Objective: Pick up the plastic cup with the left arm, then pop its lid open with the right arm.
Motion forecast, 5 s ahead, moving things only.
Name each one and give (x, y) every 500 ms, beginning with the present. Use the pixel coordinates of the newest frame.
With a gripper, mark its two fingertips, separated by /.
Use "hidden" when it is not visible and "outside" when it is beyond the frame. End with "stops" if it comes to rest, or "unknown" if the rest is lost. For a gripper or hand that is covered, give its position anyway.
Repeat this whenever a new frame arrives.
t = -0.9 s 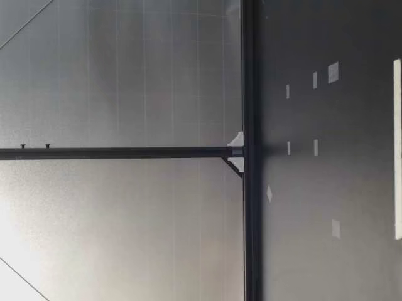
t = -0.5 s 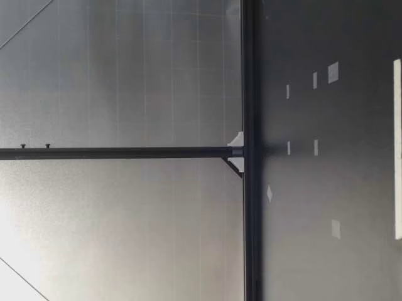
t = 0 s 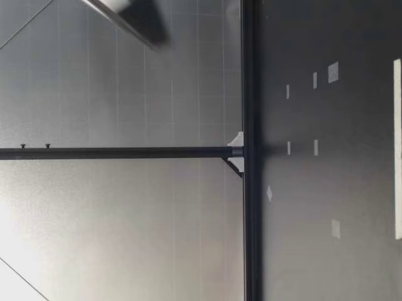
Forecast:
translucent plastic cup: hidden hidden hidden hidden hidden hidden hidden (217, 252) (204, 234) (181, 203) (186, 205)
clear round plastic lid: hidden hidden hidden hidden hidden hidden hidden (201, 246) (187, 228) (164, 198) (231, 170)
right gripper: (163, 44)/(156, 48) (335, 212)/(328, 208) outside outside outside outside outside (322, 176)/(325, 163) (247, 172)/(278, 168) (122, 167)/(199, 176) (122, 147)/(174, 153)
left gripper: outside outside outside outside outside outside outside (234, 245)/(229, 238) (219, 224)/(214, 219) (193, 189)/(191, 187) (199, 191)/(198, 188)

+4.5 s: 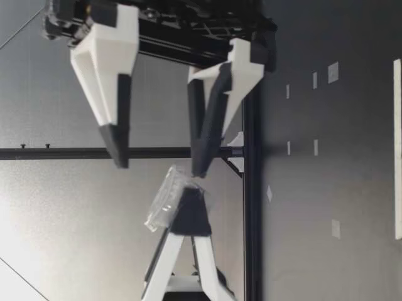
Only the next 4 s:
translucent plastic cup: (181, 203) (186, 205) (190, 207) (195, 209) (198, 209) stops
clear round plastic lid: (164, 198) (231, 170) (299, 141) (366, 113) (370, 113) stops
right gripper: (122, 167)/(199, 176) (122, 147)/(174, 153) (121, 126)/(149, 130) (121, 106)/(124, 108) (122, 106)/(126, 108) (125, 107)/(127, 108) (127, 106)/(130, 108) (130, 105)/(133, 106) (133, 103)/(136, 105)
left gripper: (193, 189)/(191, 187) (199, 191)/(198, 188) (205, 193)/(205, 189) (210, 194)/(212, 189) (215, 194)/(215, 190) stops

